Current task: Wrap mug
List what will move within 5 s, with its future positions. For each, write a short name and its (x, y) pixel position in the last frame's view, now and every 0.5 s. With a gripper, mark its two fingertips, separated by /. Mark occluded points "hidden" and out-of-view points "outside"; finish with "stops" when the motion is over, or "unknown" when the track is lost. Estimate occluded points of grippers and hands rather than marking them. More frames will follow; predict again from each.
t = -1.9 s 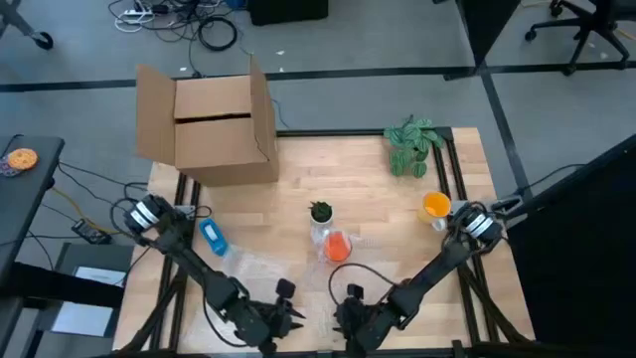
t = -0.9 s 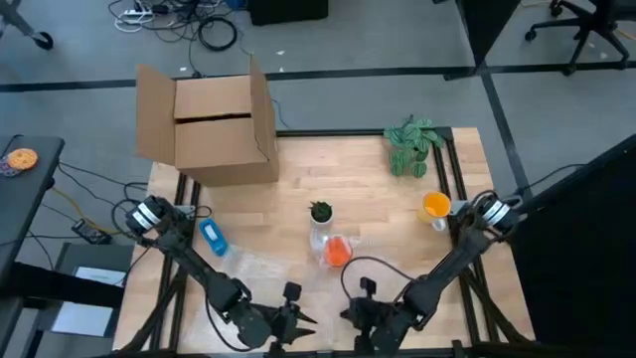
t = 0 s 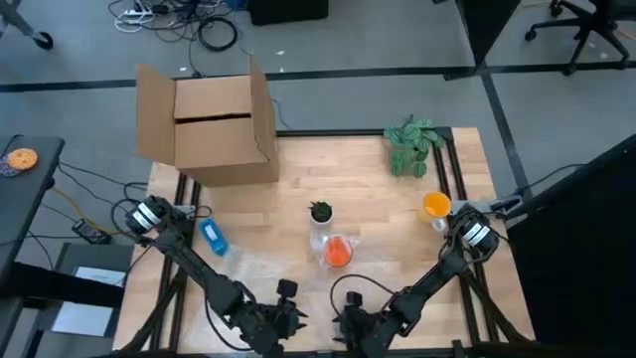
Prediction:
bubble wrap sheet: (349, 281) (349, 280) (349, 277) (349, 272) (349, 267) (349, 264) (349, 260) (350, 258) stops
left gripper: (309, 316)/(307, 325) (308, 312)/(306, 321) (307, 308)/(305, 318) (315, 295)/(315, 304) (323, 281)/(324, 290) (328, 272)/(330, 280) (331, 266)/(333, 274) (334, 261)/(335, 268) (334, 259)/(335, 267) (329, 256)/(329, 264) (309, 251)/(308, 259)
right gripper: (332, 320)/(333, 339) (332, 315)/(333, 329) (334, 312)/(334, 315) (334, 296)/(334, 299) (334, 281)/(334, 284) (336, 268)/(336, 271) (339, 258)/(339, 262) (346, 241)/(341, 254) (343, 259)/(341, 269) (327, 249)/(327, 259) (328, 244)/(328, 254)

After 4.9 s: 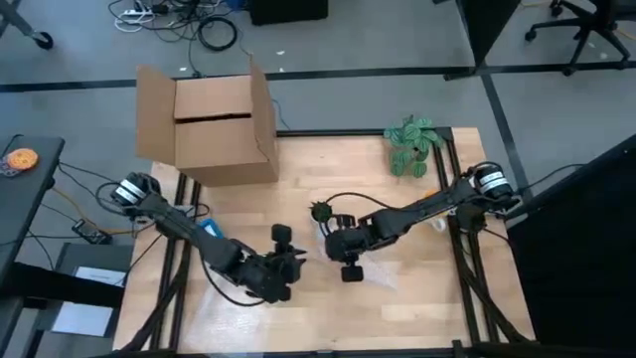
left gripper: (308, 252)/(307, 260) (311, 250)/(310, 258) (315, 248)/(315, 257) (319, 243)/(320, 252) (320, 238)/(321, 246) (320, 240)/(320, 248) (319, 241)/(318, 250) (320, 260)/(321, 269) (329, 257)/(331, 268) (332, 254)/(334, 264) (333, 252)/(335, 262)
right gripper: (328, 245)/(328, 255) (328, 244)/(328, 253) (329, 244)/(329, 253) (333, 255)/(333, 263) (335, 267)/(335, 274) (327, 259)/(327, 264) (319, 252)/(319, 256) (317, 252)/(317, 256) (317, 252)/(317, 256) (324, 254)/(324, 258) (332, 257)/(332, 261)

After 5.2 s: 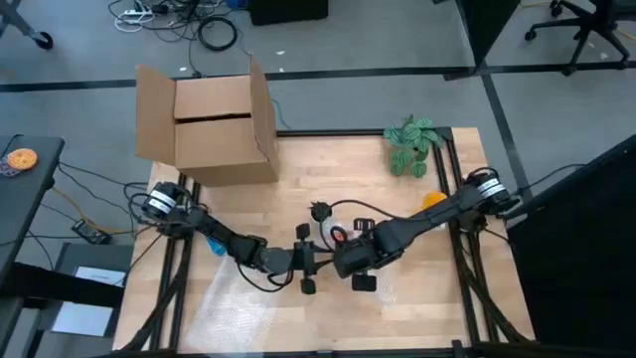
bubble wrap sheet: (355, 261) (354, 259) (353, 257) (352, 256) (351, 256) (351, 256) (351, 256) (351, 253) (351, 253) (345, 246) (340, 241)
left gripper: (334, 252)/(335, 261) (331, 251)/(332, 260) (327, 250)/(329, 259) (324, 249)/(326, 258) (326, 247)/(327, 256) (327, 246)/(329, 255) (329, 245)/(330, 254) (331, 240)/(332, 249) (331, 232)/(333, 241) stops
right gripper: (336, 259)/(336, 263) (332, 251)/(332, 255) (328, 244)/(328, 248) (324, 237)/(324, 241) (325, 238)/(325, 242) (326, 239)/(326, 243) (327, 240)/(327, 244) (324, 237)/(324, 241) (333, 229)/(333, 237) (352, 265)/(352, 273) (366, 289)/(366, 298)

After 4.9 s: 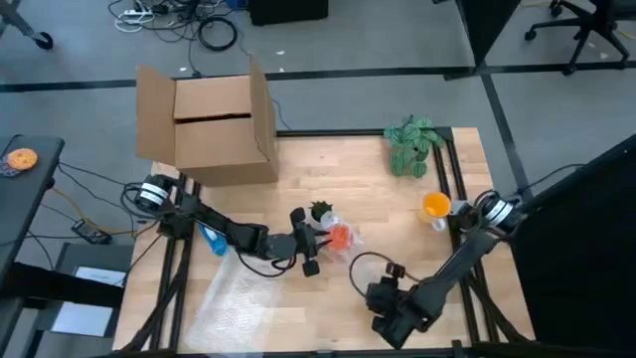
left gripper: (331, 232)/(333, 241) (331, 231)/(333, 240) (330, 231)/(332, 239) (330, 231)/(332, 239) (332, 230)/(334, 239) (333, 231)/(334, 240) (331, 234)/(333, 243) (334, 241)/(336, 250) (340, 246)/(341, 255) (345, 250)/(346, 258) (335, 238)/(335, 247)
right gripper: (368, 293)/(368, 301) (359, 273)/(359, 282) (350, 254)/(350, 263) (341, 236)/(340, 248) (337, 234)/(337, 245) (336, 233)/(336, 242) (339, 235)/(339, 242) stops

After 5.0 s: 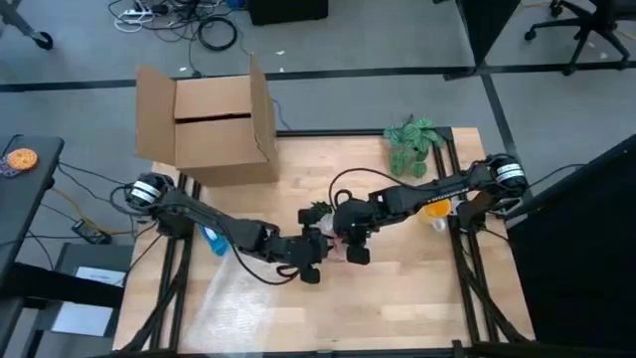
left gripper: (335, 238)/(335, 247) (341, 240)/(341, 248) (343, 237)/(343, 245) (330, 235)/(330, 242) (326, 234)/(327, 241) (317, 241)/(319, 248) (319, 246)/(321, 253) (325, 251)/(326, 258) (327, 259)/(328, 267) (329, 268)/(329, 277) (335, 279)/(334, 288)
right gripper: (339, 233)/(339, 238) (336, 233)/(336, 238) (337, 233)/(337, 238) (328, 233)/(328, 238) (329, 233)/(329, 238) (327, 233)/(327, 238) (324, 235)/(324, 240) (325, 239)/(325, 244) (328, 244)/(328, 249) (330, 249)/(330, 254) (331, 250)/(331, 255)

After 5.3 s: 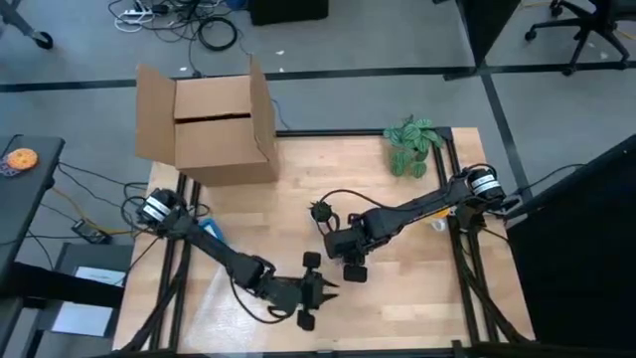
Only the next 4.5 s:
left gripper: (340, 286)/(339, 295) (347, 264)/(348, 271) (346, 261)/(347, 269) (339, 262)/(340, 271) (329, 266)/(330, 274) (329, 268)/(330, 277) (331, 272)/(331, 281) (338, 280)/(338, 289) stops

